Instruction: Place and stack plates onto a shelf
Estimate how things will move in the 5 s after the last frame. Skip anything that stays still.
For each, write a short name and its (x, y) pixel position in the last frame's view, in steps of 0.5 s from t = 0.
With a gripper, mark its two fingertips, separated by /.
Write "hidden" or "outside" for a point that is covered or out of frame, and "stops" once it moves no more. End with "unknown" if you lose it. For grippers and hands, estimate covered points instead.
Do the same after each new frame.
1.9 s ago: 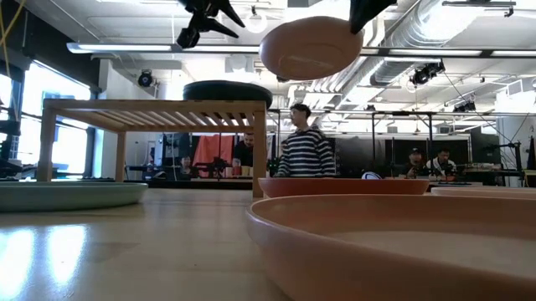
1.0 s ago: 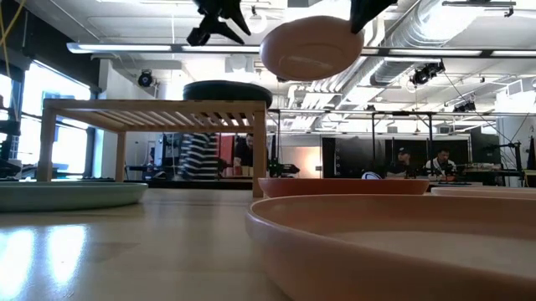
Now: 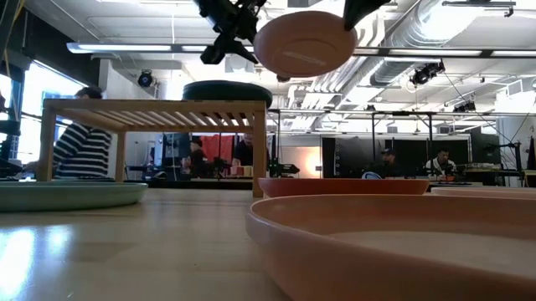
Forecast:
pale pink plate: (305, 43) (303, 43) (300, 43) (287, 42) (271, 48) (251, 64) (230, 80) (228, 87) stops
robot's left gripper: (256, 63)/(262, 56) (258, 62)/(260, 59) (258, 62)/(258, 61) (250, 65)/(251, 65) (230, 62)/(230, 61) (197, 72)/(197, 72) (194, 82)/(194, 81) (192, 91)/(193, 91) (189, 93)/(190, 93) (190, 92)/(196, 90) (189, 88)/(196, 85)

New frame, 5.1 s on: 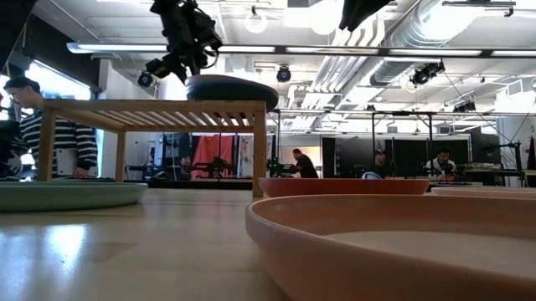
red plate: (343, 189) (343, 189) (343, 189) (343, 189) (343, 189) (343, 189) (343, 189) (348, 183) (352, 184) (358, 187) (356, 166)
robot's left gripper: (189, 88)/(195, 85) (184, 83)/(190, 79) (180, 43)/(186, 37) (181, 15)/(184, 7) (178, 10)/(180, 2) (171, 23)/(172, 16) (171, 49)/(172, 43) stops
robot's right gripper: (348, 31)/(341, 29) (353, 32)/(347, 32) (354, 33)/(352, 37) (365, 82)/(369, 87) (381, 129)/(387, 132) (379, 158)/(386, 161) (374, 165)/(380, 167) (384, 198)/(389, 198) (384, 199)/(384, 199) (384, 188)/(384, 188) (384, 164)/(384, 164)

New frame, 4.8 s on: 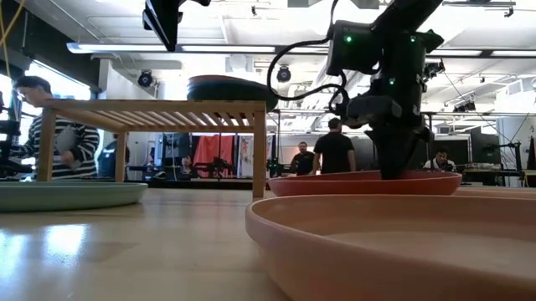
red plate: (365, 185) (343, 137) (333, 89) (322, 58) (308, 55) (291, 46) (287, 46) (285, 47) (269, 51) (256, 47) (237, 53)
robot's left gripper: (172, 51)/(173, 46) (176, 55)/(179, 50) (205, 54)/(210, 49) (238, 40)/(244, 32) (242, 42)/(247, 35) (241, 45)/(246, 39) (242, 45)/(243, 43) (242, 51)/(242, 51) (229, 63)/(229, 63) (219, 57)/(219, 57) (194, 61)/(194, 61)
robot's right gripper: (389, 187)/(389, 187) (373, 123)/(373, 123) (373, 78)/(373, 78) (353, 54)/(353, 54) (339, 51)/(339, 51) (324, 44)/(324, 44) (323, 43)/(323, 43) (321, 41)/(323, 43) (318, 14)/(323, 22) (322, 10)/(327, 15) (331, 22)/(336, 26)

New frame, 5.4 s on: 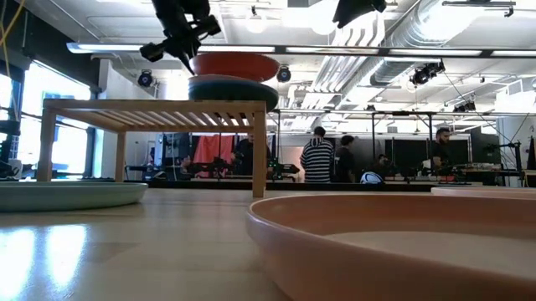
red plate: (234, 67) (236, 76) (237, 79) (233, 79) (236, 76) (235, 79) stops
robot's left gripper: (194, 74)/(194, 74) (195, 83)/(195, 83) (195, 87)/(195, 87) (190, 87)/(192, 87) (192, 81)/(199, 78) (188, 79)/(195, 76) (179, 82)/(186, 79) (176, 81)/(182, 78) (164, 39)/(169, 34) (129, 32)/(132, 24) (85, 51)/(86, 44)
robot's right gripper: (332, 23)/(337, 27) (336, 26)/(340, 30) (339, 28)/(342, 32) (340, 29)/(344, 33) (341, 29)/(345, 33) (341, 30)/(345, 33) (344, 31)/(348, 35) (346, 33)/(350, 36) (358, 31)/(363, 38) (377, 39)/(384, 45) (386, 61)/(392, 65)

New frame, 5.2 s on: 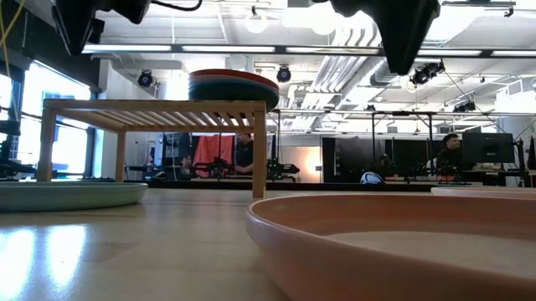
light green plate: (65, 196) (65, 196) (65, 196) (65, 196) (64, 195) (57, 193) (51, 191) (50, 162) (55, 104) (60, 45) (85, 35)
robot's left gripper: (75, 54)/(75, 47) (54, 69)/(52, 61) (33, 113)/(29, 104) (7, 154)/outside outside outside outside outside outside outside outside
robot's right gripper: (399, 75)/(405, 77) (431, 74)/(438, 74) (433, 73)/(440, 74) (422, 76)/(430, 77) (419, 76)/(427, 78) (419, 76)/(427, 78) (418, 76)/(426, 78) (413, 76)/(422, 78) (408, 77)/(417, 78) (406, 77)/(415, 79) (404, 77)/(413, 79)

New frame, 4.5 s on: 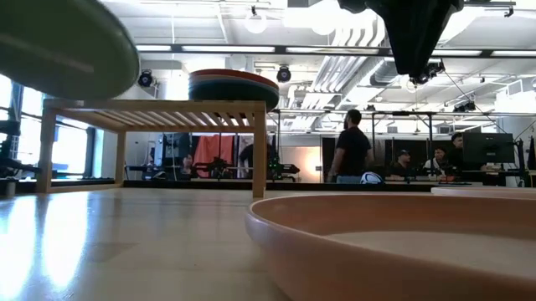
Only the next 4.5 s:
light green plate: (60, 45) (85, 35) (130, 38) (131, 58) (123, 79) (125, 90) (129, 96) (131, 97) stops
robot's left gripper: outside outside (118, 16)/(118, 16) (126, 40)/(126, 40) (109, 71)/(109, 71) (120, 86)/(120, 86) (125, 94)/(125, 93) (125, 93)/(125, 93) (132, 94)/(132, 94) (137, 95)/(136, 95)
robot's right gripper: (406, 77)/(415, 79) (404, 77)/(413, 79) (402, 77)/(412, 79) (401, 77)/(410, 79) (393, 79)/(403, 81) (389, 79)/(399, 81) (388, 79)/(399, 81) (388, 79)/(399, 81) (385, 78)/(396, 81) (377, 77)/(388, 81)

